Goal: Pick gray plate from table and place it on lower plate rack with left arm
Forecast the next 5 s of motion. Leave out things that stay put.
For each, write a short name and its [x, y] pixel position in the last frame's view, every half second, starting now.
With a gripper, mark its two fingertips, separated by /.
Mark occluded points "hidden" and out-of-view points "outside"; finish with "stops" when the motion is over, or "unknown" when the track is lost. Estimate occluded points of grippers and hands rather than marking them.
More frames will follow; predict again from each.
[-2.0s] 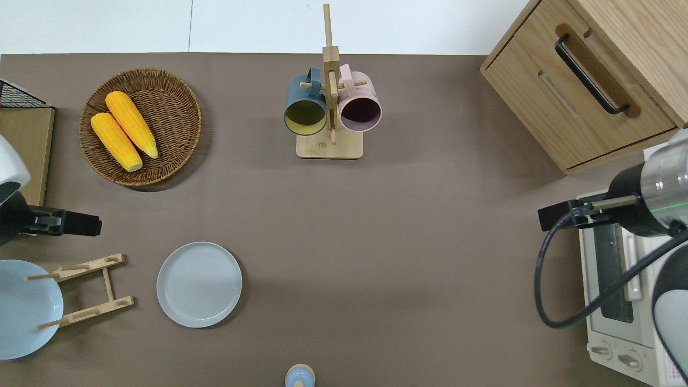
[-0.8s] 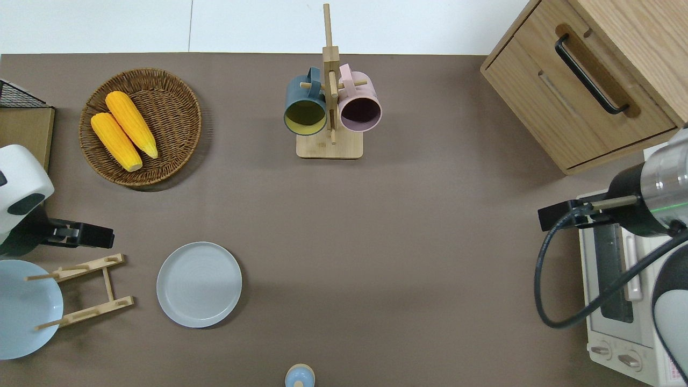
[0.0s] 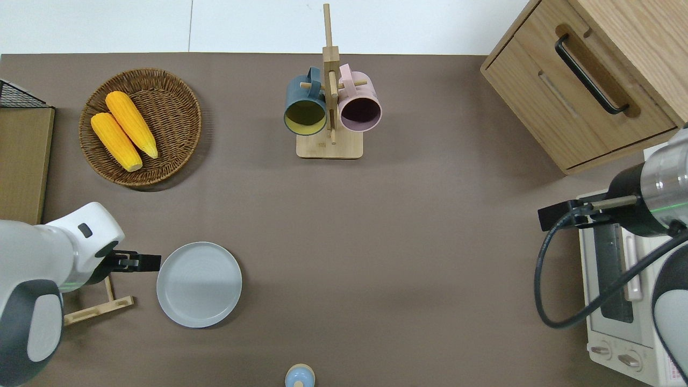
gray plate: [199, 284] [199, 284] [199, 284] [199, 284] [201, 282] [205, 279] [205, 278] [197, 281] [178, 284] [151, 282] [119, 286]
robot's left gripper: [155, 262]/[108, 260] [177, 275]/[137, 273] [186, 277]/[147, 274] [191, 277]/[154, 275] [186, 274]/[162, 273] [175, 273]/[171, 273] [175, 277]/[171, 276] [161, 278]/[156, 278] [138, 282]/[133, 282] [106, 280]/[100, 280] [74, 285]/[68, 286]

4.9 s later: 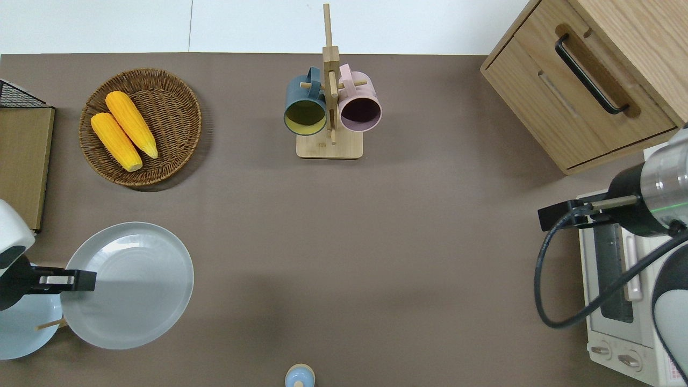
gray plate: [127, 285] [70, 296] [41, 305] [50, 304] hidden hidden hidden [74, 299] [75, 295] stops
robot's left gripper: [79, 284]/[73, 284] [15, 295]/[7, 296] outside outside outside outside [17, 321]/[10, 323] [29, 318]/[24, 320] [45, 313]/[16, 323] [60, 296]/[7, 312] [62, 267]/outside

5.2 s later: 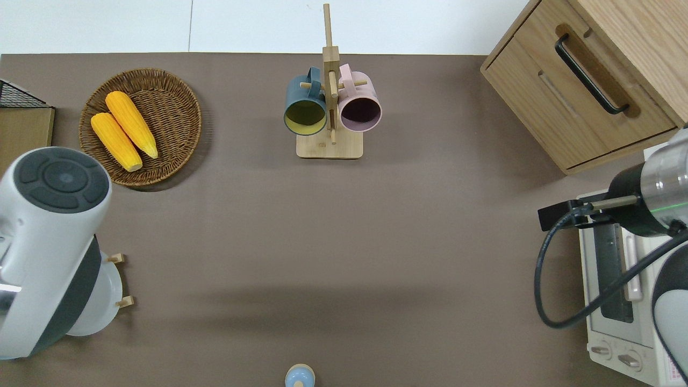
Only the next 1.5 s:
robot's left gripper: [64, 263]/outside [84, 252]/[10, 273] [102, 250]/[33, 260] [84, 257]/[16, 260]

